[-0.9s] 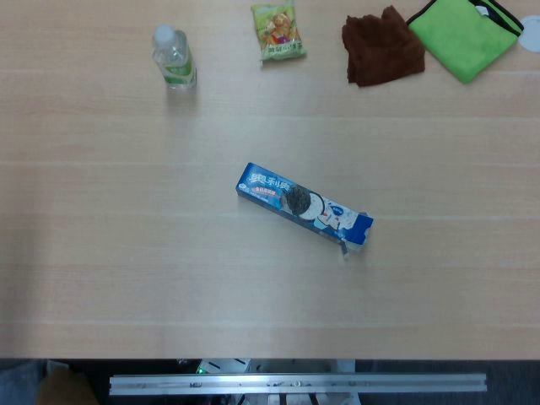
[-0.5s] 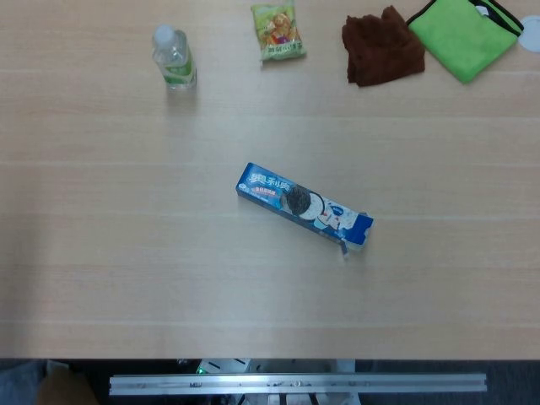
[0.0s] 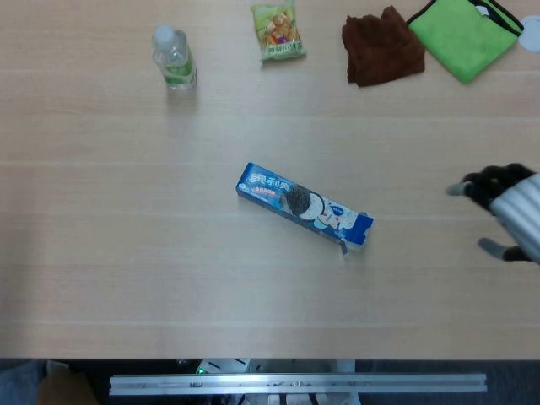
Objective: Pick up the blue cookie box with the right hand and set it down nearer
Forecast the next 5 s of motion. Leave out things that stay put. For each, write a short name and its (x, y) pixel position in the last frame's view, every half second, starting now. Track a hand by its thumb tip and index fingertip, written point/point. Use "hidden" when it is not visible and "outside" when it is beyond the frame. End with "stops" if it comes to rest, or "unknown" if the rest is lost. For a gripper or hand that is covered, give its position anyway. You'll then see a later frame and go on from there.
blue cookie box: (304, 207) (304, 207) (305, 204) (312, 189) (316, 174) (316, 174) (317, 174) (321, 176) (319, 173) (307, 168) (278, 175)
blue cookie packet: hidden hidden hidden hidden hidden hidden hidden hidden hidden (401, 177) (415, 173)
five-fingered robot hand: (480, 242)/(448, 191) (377, 272)/(338, 234) (346, 275)/(302, 246) (363, 245)/(324, 211) (361, 213)/(325, 168) (338, 209)/(289, 149) (315, 201)/(270, 145) (303, 196)/(273, 160) (306, 190)/(280, 148) (296, 184)/(273, 136) (269, 193)/(242, 149)

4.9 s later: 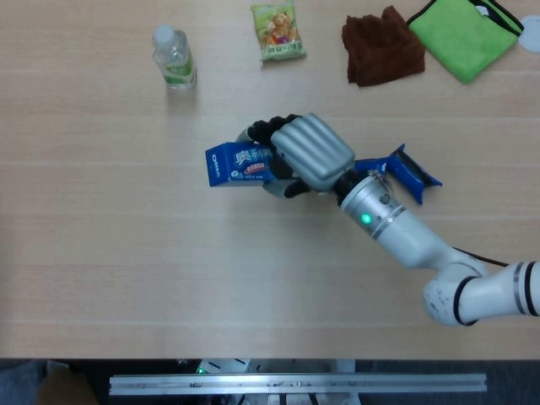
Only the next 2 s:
blue cookie box: (273, 168) (297, 202) (302, 225) (299, 230) (299, 230)
blue cookie packet: (413, 174) (419, 170) (426, 165) stops
blue cookie packet: (361, 172) (373, 173) (379, 175) stops
five-fingered robot hand: (264, 186)/(238, 140) (288, 224)/(257, 185) (301, 233)/(259, 185) (363, 194)/(324, 128) outside

